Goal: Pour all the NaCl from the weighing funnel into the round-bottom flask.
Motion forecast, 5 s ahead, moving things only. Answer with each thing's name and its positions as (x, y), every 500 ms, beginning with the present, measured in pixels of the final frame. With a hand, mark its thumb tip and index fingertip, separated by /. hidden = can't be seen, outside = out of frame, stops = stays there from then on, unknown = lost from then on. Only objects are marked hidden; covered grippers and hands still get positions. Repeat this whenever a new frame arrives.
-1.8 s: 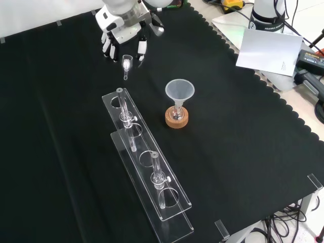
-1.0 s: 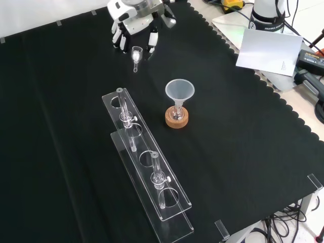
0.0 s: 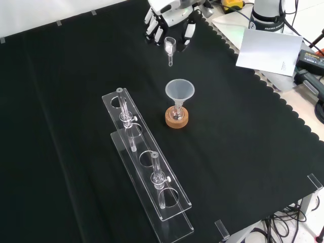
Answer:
glass weighing funnel: (170, 49) (175, 51) (179, 55) (178, 59) (178, 62) (179, 57) (176, 55) (175, 57) (179, 62) (181, 64) (181, 66)
white five-fingered robot hand: (180, 49)/(160, 45) (185, 51)/(166, 48) (189, 54)/(170, 53) (188, 58)/(169, 56) (188, 61)/(169, 60) (189, 56)/(169, 54) (186, 54)/(166, 52) (184, 56)/(165, 54) (189, 60)/(169, 59) (191, 61)/(171, 62) (191, 62)/(171, 63)

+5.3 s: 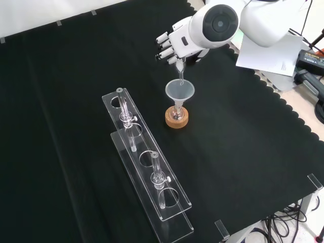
glass weighing funnel: (181, 67) (180, 67) (180, 67) (179, 67) (180, 68) (181, 70) (181, 72) (181, 71) (180, 64) (175, 55) (169, 47)
white five-fingered robot hand: (190, 63)/(172, 64) (190, 63)/(171, 64) (189, 62)/(170, 64) (189, 62)/(170, 65) (189, 63)/(170, 66) (189, 64)/(171, 68) (190, 66)/(173, 70) (189, 65)/(172, 69) (189, 59)/(170, 62) (185, 53)/(165, 52) (179, 46)/(158, 43)

